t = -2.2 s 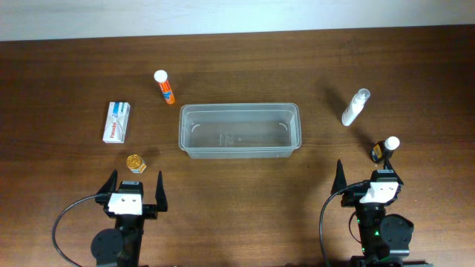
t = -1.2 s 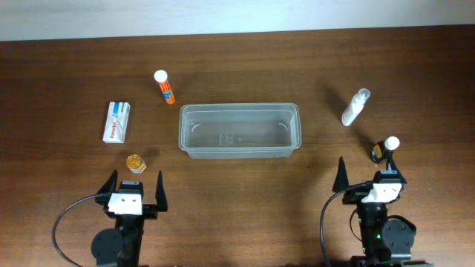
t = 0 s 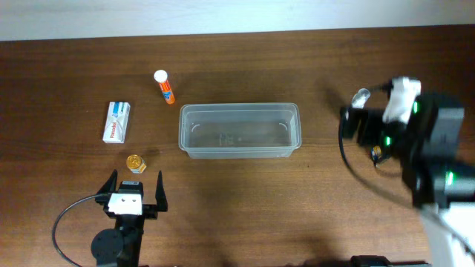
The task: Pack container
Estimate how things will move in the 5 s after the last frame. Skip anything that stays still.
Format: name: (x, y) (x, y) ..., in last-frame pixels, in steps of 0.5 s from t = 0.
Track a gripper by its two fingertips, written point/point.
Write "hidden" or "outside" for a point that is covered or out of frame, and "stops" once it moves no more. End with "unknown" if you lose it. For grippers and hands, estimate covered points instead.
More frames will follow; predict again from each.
white spray bottle: (355, 107) (355, 107) (355, 107) (356, 107) (357, 108) (357, 109) (361, 94) (335, 95) (299, 104) (288, 112) (283, 120)
robot's right gripper: (343, 109)/(383, 111) (342, 95)/(380, 99) (338, 97)/(374, 101) (351, 92)/(379, 100) (353, 96)/(366, 99) (357, 98)/(362, 99) (366, 82)/(371, 84) (323, 74)/(329, 73) (293, 89)/(299, 88) (285, 100)/(291, 100) (280, 109)/(285, 108)

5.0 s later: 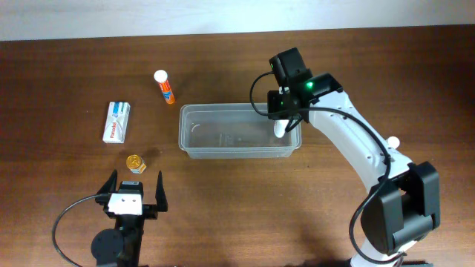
robot's right gripper: (280, 109)/(285, 108) (278, 111)/(284, 111) (274, 110)/(288, 110) (276, 114)/(292, 113) (306, 82)/(342, 85) (383, 97)/(419, 113) (389, 124)/(420, 141) (372, 135)/(399, 150) (377, 138)/(390, 145) (380, 140)/(385, 143) (384, 137)/(389, 140)

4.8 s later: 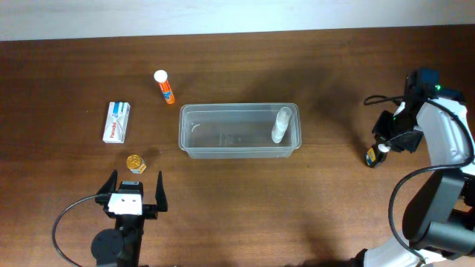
dark bottle with white cap: (378, 154) (387, 133) (350, 120) (310, 126) (293, 128) hidden hidden hidden hidden hidden (281, 130)
robot's right gripper: (379, 144)/(385, 147) (389, 123)/(395, 126) (350, 107)/(357, 108) (306, 116)/(314, 116) (286, 114)/(293, 115) (280, 117)/(287, 118) (278, 118)/(285, 119) (275, 123)/(282, 122) (274, 125)/(280, 124) (278, 125)/(284, 126) (277, 126)/(285, 128)

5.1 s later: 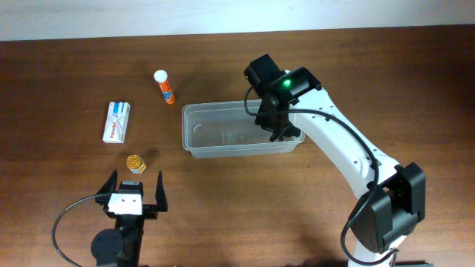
robot's left gripper: (118, 171)/(159, 173) (118, 171)/(159, 173) (118, 171)/(159, 173) (118, 171)/(159, 173) (118, 171)/(159, 173) (118, 171)/(159, 173) (118, 171)/(159, 173) (118, 171)/(159, 173) (118, 171)/(159, 173) (132, 170)/(169, 174) (131, 154)/(166, 150)
robot's right gripper: (276, 125)/(284, 128) (278, 122)/(286, 125) (276, 124)/(284, 127) (275, 125)/(284, 129) (275, 127)/(287, 131) (275, 124)/(292, 129) (281, 110)/(304, 114) (351, 83)/(395, 105) (403, 93)/(444, 125) stops

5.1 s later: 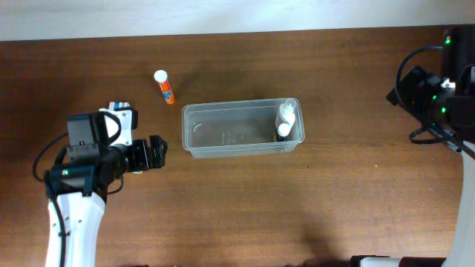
small jar with gold lid: (136, 164) (136, 164) (136, 164) (136, 164) (136, 164) (137, 164) (137, 166) (143, 155) (151, 133) hidden (209, 125)
robot's left gripper: (130, 149)/(166, 146) (122, 149)/(157, 143) (124, 164)/(157, 157) (129, 168)/(154, 163) (130, 166)/(148, 163) (131, 166)/(146, 163) (133, 166)/(145, 163) (134, 157)/(146, 154) (173, 115)/(186, 116) (205, 108)/(217, 113) (206, 126)/(218, 128)

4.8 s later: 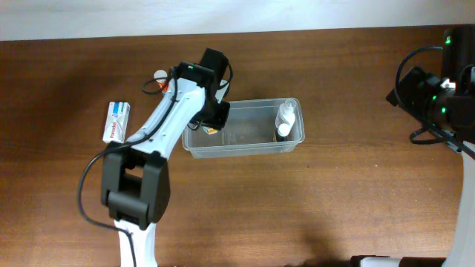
robot's left gripper: (208, 124)/(220, 126) (205, 123)/(217, 124) (205, 127)/(217, 127) (198, 129)/(210, 129) (197, 126)/(209, 126) (197, 128)/(210, 127) (197, 128)/(209, 128) (196, 128)/(211, 128) (195, 128)/(211, 127) (195, 127)/(211, 127) (194, 119)/(211, 119)

